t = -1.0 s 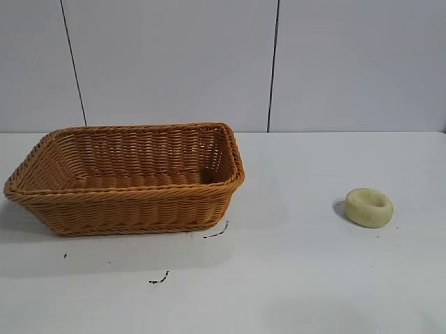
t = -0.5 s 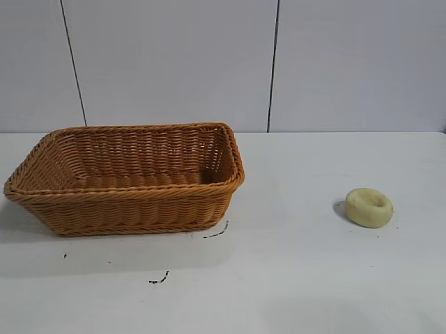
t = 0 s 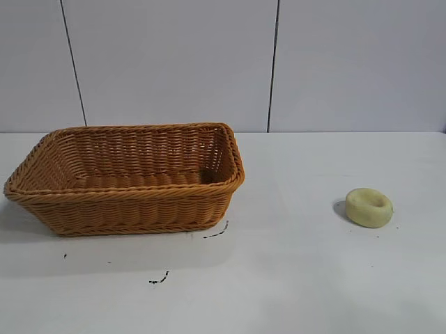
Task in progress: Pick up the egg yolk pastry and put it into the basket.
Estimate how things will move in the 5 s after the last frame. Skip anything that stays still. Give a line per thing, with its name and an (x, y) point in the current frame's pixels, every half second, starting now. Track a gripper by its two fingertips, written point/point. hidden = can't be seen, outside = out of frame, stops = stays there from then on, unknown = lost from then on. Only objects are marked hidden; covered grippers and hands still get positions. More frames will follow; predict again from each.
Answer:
pale yellow egg yolk pastry: (369, 207) (369, 207) (369, 207) (369, 207) (369, 207) (369, 207) (372, 202) (376, 112) (296, 68) (170, 101) (154, 166)
robot's right gripper: outside outside (394, 144)/(445, 147) (356, 156)/(400, 156) (342, 198)/(382, 197) (341, 210)/(377, 209) (358, 210)/(366, 210) (365, 114)/(373, 114) (287, 71)/(294, 71) (153, 107)/(161, 106) (138, 170)/(150, 167)

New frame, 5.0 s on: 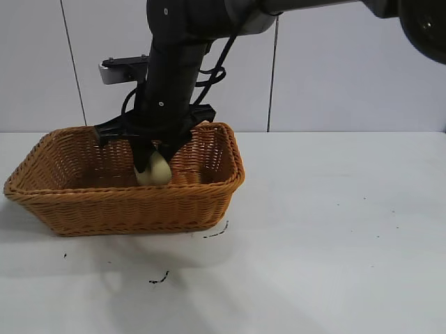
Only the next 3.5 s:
pale yellow egg yolk pastry: (153, 171) (151, 181) stops
robot's right gripper: (136, 171)/(151, 166) (131, 122)/(172, 113) (272, 92)/(308, 88) (346, 91)/(384, 91) (391, 92)/(439, 93) outside outside outside

